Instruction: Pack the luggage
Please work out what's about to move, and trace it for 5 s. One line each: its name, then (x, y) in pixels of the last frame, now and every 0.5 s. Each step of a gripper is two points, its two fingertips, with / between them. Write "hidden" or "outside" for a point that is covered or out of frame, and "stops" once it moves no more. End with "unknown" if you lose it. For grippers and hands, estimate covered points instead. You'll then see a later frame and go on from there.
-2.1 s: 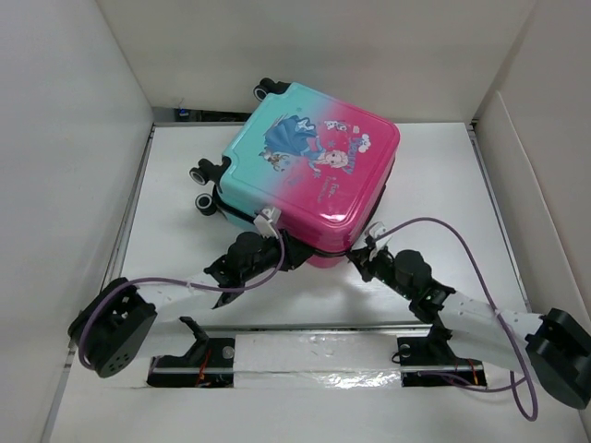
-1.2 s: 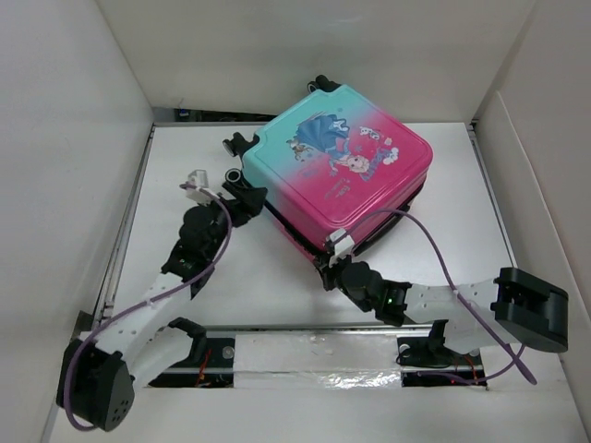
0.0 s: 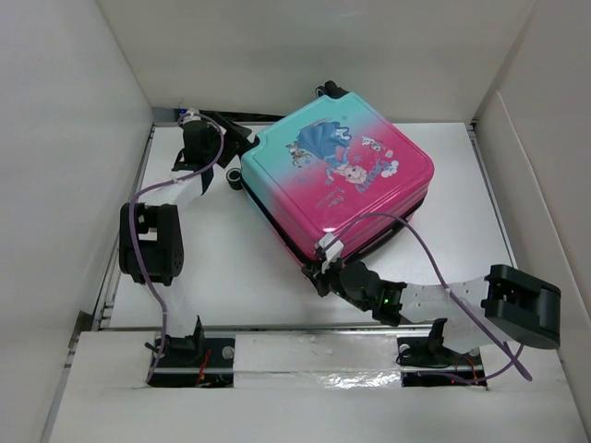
pink and teal suitcase: (335, 174) (336, 174) (323, 173) (310, 171) (324, 172) (340, 172) (366, 176) (365, 182) (356, 176) (350, 173) (347, 171)
robot's left gripper: (238, 150)/(252, 132) (244, 135)/(253, 118) (224, 144)/(228, 132) (214, 192)/(217, 183) (252, 217)/(258, 210) (312, 219)/(321, 215) (295, 202)/(303, 197) (267, 196)/(269, 195) (289, 223)/(303, 223) (283, 242)/(299, 244) (272, 229)/(290, 226)
robot's right gripper: (300, 270)/(300, 270) (299, 270)/(299, 270) (307, 269)/(307, 269) (312, 245)/(312, 245) (318, 248)/(318, 248) (363, 238)/(363, 238) (351, 249)/(351, 249) (377, 254)/(377, 254) (358, 250)/(358, 250) (338, 243)/(338, 243) (335, 242)/(335, 242)

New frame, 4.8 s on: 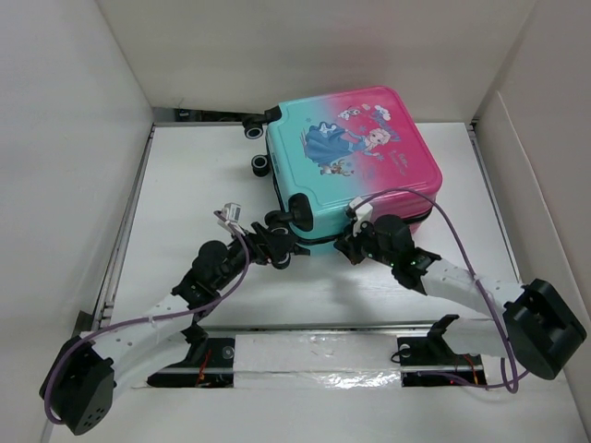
pink and teal suitcase: (347, 171) (347, 171) (346, 172) (344, 173) (354, 177) (365, 176) (380, 169) (382, 171) stops
robot's left gripper: (279, 236)/(296, 236) (277, 225)/(290, 223) (273, 224)/(284, 223) (266, 221)/(279, 219) (277, 231)/(291, 231) (316, 241)/(328, 242) (315, 219)/(340, 220) (254, 155)/(286, 155) (260, 160)/(289, 176) (268, 137)/(292, 155) (276, 142)/(290, 153)
robot's right gripper: (334, 242)/(334, 242) (334, 243)/(334, 243) (352, 240)/(352, 240) (362, 242)/(362, 242) (292, 255)/(292, 255) (337, 256)/(337, 256) (368, 253)/(368, 253) (370, 255)/(370, 255) (366, 257)/(366, 257) stops

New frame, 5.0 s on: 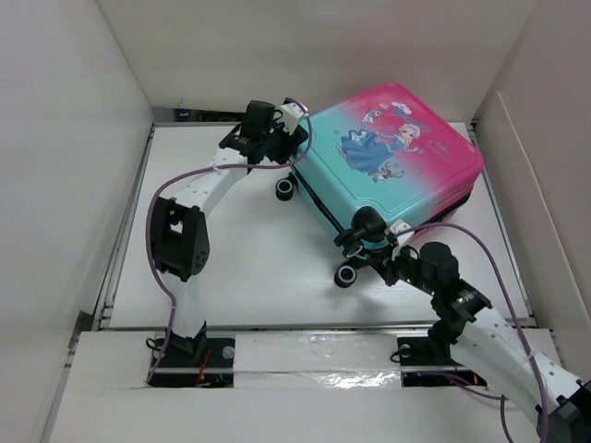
pink and teal suitcase: (382, 174) (375, 171) (356, 155) (360, 164) (349, 159) (355, 170) (353, 170) (349, 177) (356, 178) (351, 185) (354, 175)
robot's left gripper: (276, 142)/(290, 153) (269, 153)/(285, 162) (282, 186)/(297, 189) (285, 191)/(299, 192) (288, 205)/(302, 205) (316, 236)/(329, 239) (348, 240)/(359, 242) (327, 241)/(334, 246) (302, 238)/(311, 243) (321, 221)/(322, 222) (268, 236)/(277, 238)
robot's right gripper: (365, 259)/(365, 259) (369, 252)/(369, 252) (408, 219)/(408, 219) (380, 241)/(380, 241) (351, 220)/(351, 220) (325, 238)/(325, 238) (340, 239)/(340, 239) (330, 247)/(330, 247) (365, 241)/(365, 241) (310, 255)/(310, 255) (351, 238)/(351, 238)

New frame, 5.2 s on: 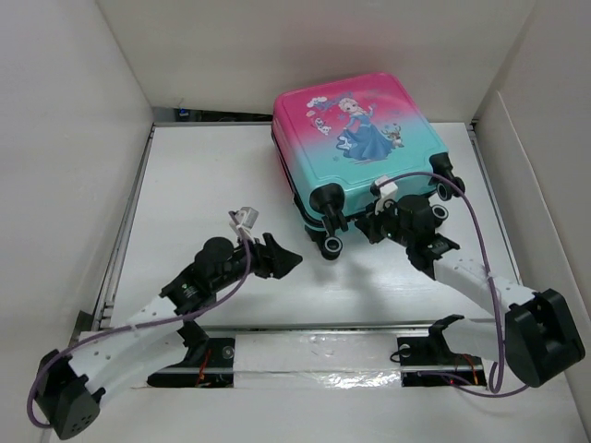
pink and teal suitcase: (361, 158) (362, 156) (356, 160) (352, 164) (350, 169) (350, 169) (350, 168) (350, 166) (350, 165) stops
robot's left gripper: (284, 253)/(301, 257) (324, 231)/(335, 235) (331, 235)/(333, 236) (302, 241)/(310, 243) (297, 244)/(306, 246) (305, 245)/(317, 248) (304, 239)/(316, 241) (305, 234)/(308, 234) (300, 234)/(309, 236) (301, 232)/(314, 235) (304, 229)/(312, 230)
robot's right gripper: (357, 220)/(357, 220) (354, 224)/(354, 224) (323, 232)/(323, 232) (304, 241)/(313, 238) (302, 270)/(323, 252) (309, 256)/(333, 238) (300, 238)/(327, 222) (301, 223)/(319, 214) (299, 220)/(316, 211) stops

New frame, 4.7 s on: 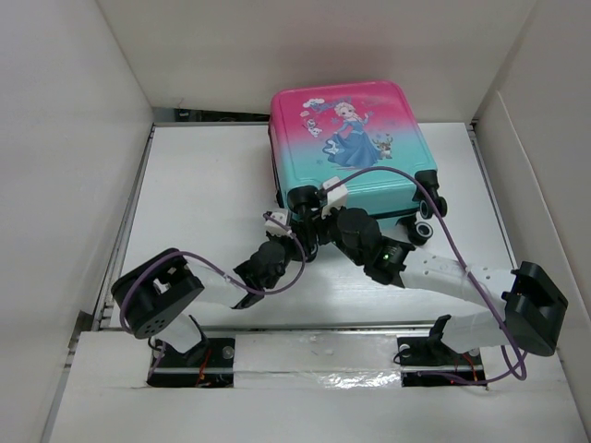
robot's left gripper: (302, 230)/(312, 232) (301, 228)/(313, 229) (311, 228)/(313, 228) (304, 230)/(315, 231) (311, 234)/(319, 236) (310, 235)/(322, 238) (313, 233)/(319, 234) (317, 233)/(324, 234) (317, 235)/(329, 238) (317, 231)/(321, 231) (317, 239)/(319, 239)
robot's right gripper: (298, 221)/(315, 210) (298, 220)/(315, 209) (297, 220)/(314, 210) (300, 222)/(316, 212) (301, 223)/(318, 213) (301, 224)/(317, 213) (301, 226)/(317, 214) (311, 224)/(327, 211) (311, 226)/(325, 209) (311, 228)/(324, 211) (312, 236)/(326, 220)

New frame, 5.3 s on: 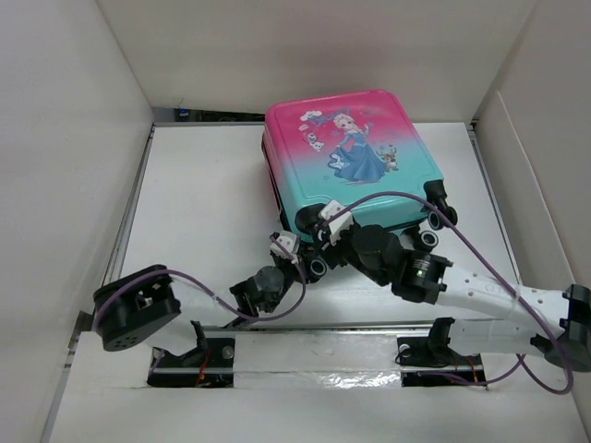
pink and teal suitcase: (353, 174) (350, 180) (351, 175) (362, 168) (363, 169) (366, 169) (366, 169) (365, 167) (365, 170) stops
robot's left gripper: (310, 246)/(313, 247) (300, 257)/(303, 258) (266, 242)/(269, 242) (287, 249)/(291, 250) (326, 236)/(340, 242) (318, 234)/(336, 241) (319, 250)/(333, 255) (318, 243)/(336, 247) (323, 243)/(334, 245) (326, 242)/(333, 243) (327, 241)/(330, 242)
robot's right gripper: (317, 242)/(332, 225) (317, 250)/(330, 233) (327, 236)/(341, 221) (334, 234)/(350, 220) (337, 237)/(352, 222) (338, 235)/(353, 222) (331, 233)/(346, 220) (325, 232)/(340, 217) (320, 234)/(335, 219) (320, 237)/(334, 222) (322, 239)/(337, 224)

